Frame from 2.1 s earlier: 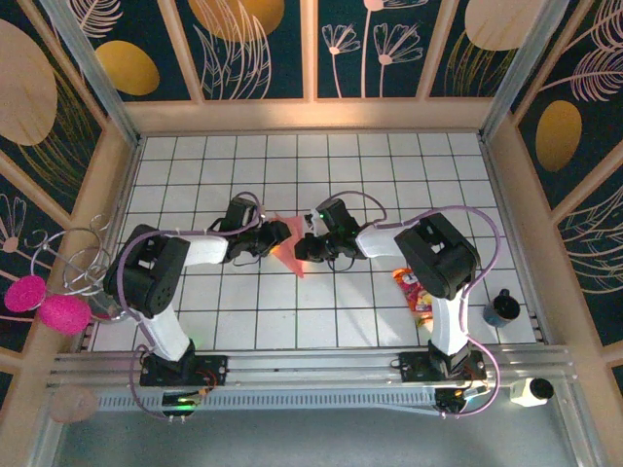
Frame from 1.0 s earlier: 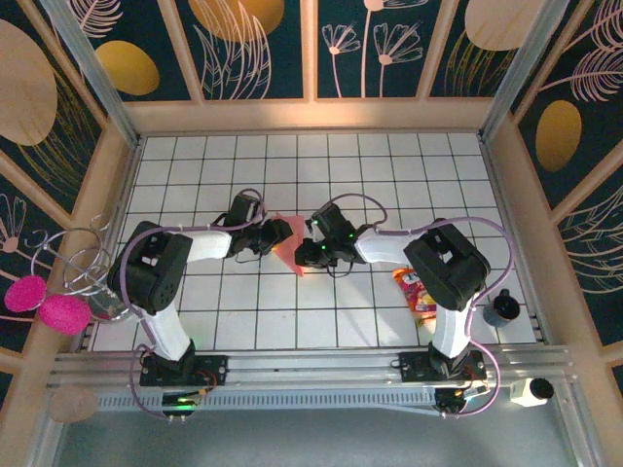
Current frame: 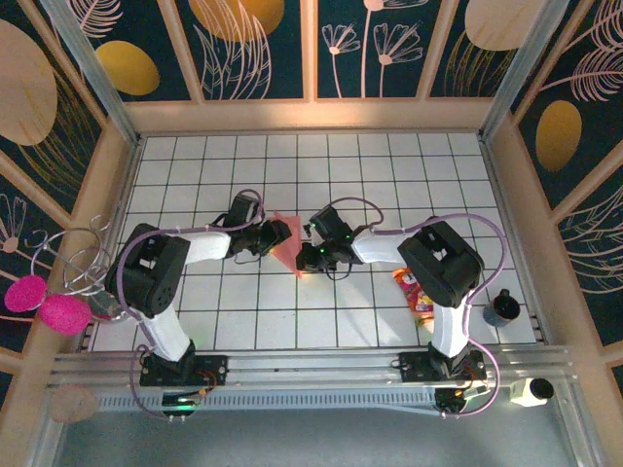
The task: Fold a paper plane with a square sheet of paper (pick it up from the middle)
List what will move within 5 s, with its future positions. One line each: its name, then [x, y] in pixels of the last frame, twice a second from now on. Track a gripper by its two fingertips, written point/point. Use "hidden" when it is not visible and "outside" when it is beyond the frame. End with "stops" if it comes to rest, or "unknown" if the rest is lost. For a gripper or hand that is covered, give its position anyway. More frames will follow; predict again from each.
robot's left gripper: [278, 243]/[288, 235] [278, 230]/[286, 225] [290, 237]/[294, 234] [294, 240]/[297, 238] stops
robot's right gripper: [297, 267]/[298, 267] [302, 267]/[302, 267] [304, 268]/[304, 268] [304, 268]/[304, 268] [304, 267]/[305, 268] [308, 258]/[314, 260] [299, 258]/[301, 258] stops

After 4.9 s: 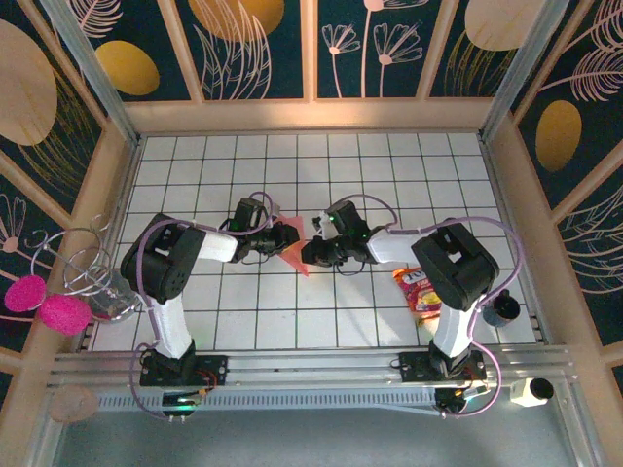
robot's left gripper: [297, 241]/[300, 238] [297, 241]/[300, 238] [297, 241]/[300, 238] [297, 241]/[300, 238] [297, 240]/[300, 237] [295, 228]/[298, 227] [294, 225]/[296, 224] stops
robot's right gripper: [300, 259]/[302, 260] [296, 265]/[299, 265] [298, 269]/[300, 270] [298, 271]/[301, 272] [299, 273]/[301, 273] [300, 273]/[302, 273] [301, 273]/[302, 273] [302, 273]/[303, 273] [303, 271]/[305, 271] [299, 248]/[300, 249] [301, 256]/[302, 256]

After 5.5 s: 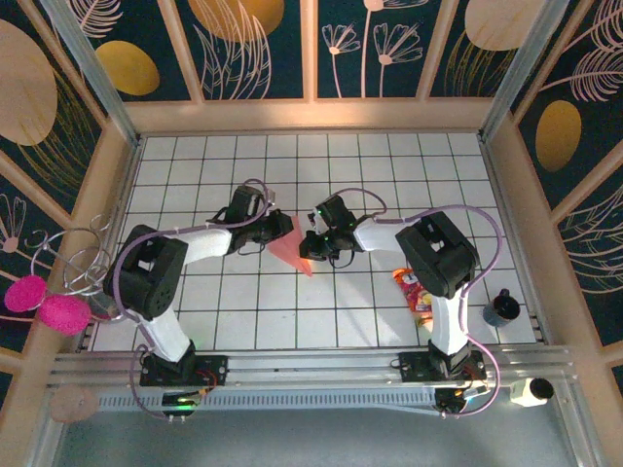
pink folded paper: [288, 242] [289, 242] [289, 238] [287, 230] stops
robot's left gripper: [291, 227]/[293, 226] [296, 243]/[297, 242] [293, 239]/[295, 238] [282, 218]/[284, 217] [255, 197]/[259, 196] [288, 217]/[291, 216] [287, 222]/[289, 221] stops
robot's right gripper: [301, 255]/[301, 255] [301, 256]/[301, 256] [302, 253]/[302, 253] [302, 245]/[303, 245] [302, 244]/[303, 244] [302, 245]/[303, 245] [303, 246]/[303, 246] [297, 241]/[297, 241] [297, 243]/[297, 243] [305, 254]/[305, 254] [308, 259]/[308, 259]

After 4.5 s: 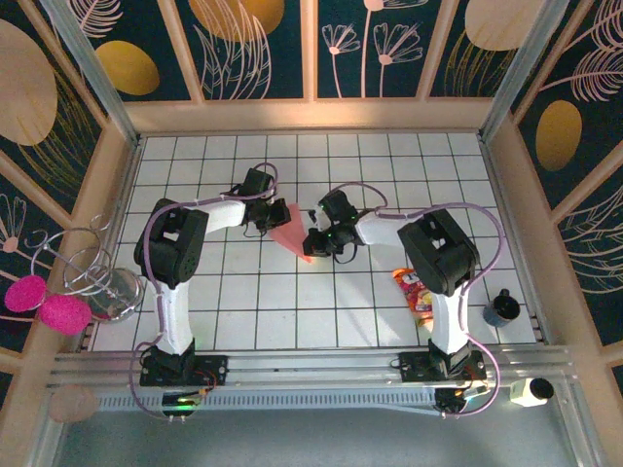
pink folded paper: [287, 229] [287, 229] [287, 229] [285, 230] [286, 229] [287, 227] [291, 217] [296, 202] [296, 198] [295, 197] [290, 195]
robot's left gripper: [285, 221]/[286, 220] [285, 220]/[286, 220] [285, 220]/[286, 220] [279, 214]/[288, 209] [272, 228]/[281, 220] [272, 226]/[281, 218] [278, 210]/[287, 199] [290, 201]/[294, 192] [297, 199]/[300, 193] [300, 196]/[301, 195] [298, 198]/[298, 198]
robot's right gripper: [304, 253]/[305, 253] [308, 259]/[308, 259] [316, 268]/[316, 268] [307, 231]/[314, 233] [293, 225]/[299, 226] [293, 226]/[293, 226] [303, 205]/[303, 205] [308, 195]/[308, 196] [305, 193]/[305, 193] [305, 193]/[305, 194] [323, 186]/[327, 190]

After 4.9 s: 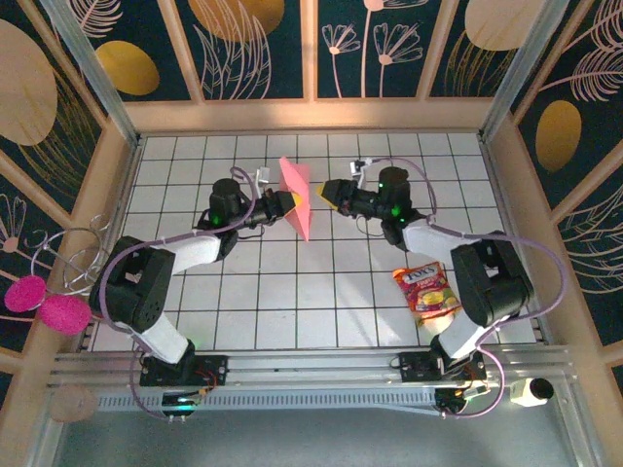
pink folded paper: [295, 197] [270, 184] [262, 198] [266, 206] [273, 211] [280, 216] [287, 222] [293, 229] [300, 235] stops
robot's left gripper: [300, 199]/[300, 199] [279, 182]/[280, 182] [268, 212]/[268, 212] [269, 216]/[273, 218] [288, 220]/[300, 222] [289, 212]/[310, 209] [269, 223]/[289, 217] [277, 231]/[290, 225] [288, 248]/[294, 243] stops
robot's right gripper: [316, 189]/[320, 194] [344, 186]/[352, 190] [357, 195]/[366, 200] [357, 199]/[366, 204] [361, 198]/[370, 204] [360, 197]/[372, 205] [352, 203]/[364, 211] [342, 214]/[352, 222] [316, 238]/[325, 247] [308, 241]/[316, 249] [305, 240]/[312, 247]

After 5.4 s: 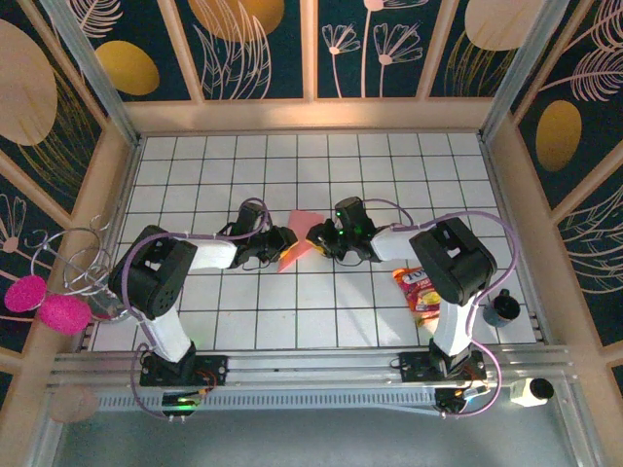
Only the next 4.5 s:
pink folded paper: [302, 235] [301, 235] [316, 224] [323, 227] [326, 225] [327, 227] [327, 228] [328, 231] [330, 235] [331, 236]
robot's left gripper: [289, 248]/[296, 242] [288, 248]/[297, 241] [294, 227]/[311, 227] [304, 231]/[320, 241] [308, 241]/[318, 250] [311, 241]/[319, 249] [312, 245]/[317, 250] [314, 251]/[316, 254] [318, 257]/[320, 259] [317, 258]/[319, 259]
robot's right gripper: [307, 238]/[312, 244] [310, 240]/[310, 241] [323, 228]/[323, 228] [329, 232]/[329, 232] [332, 230]/[332, 230] [332, 232]/[332, 232] [331, 233]/[331, 233] [341, 223]/[351, 236] [353, 220]/[365, 232] [352, 225]/[365, 235]

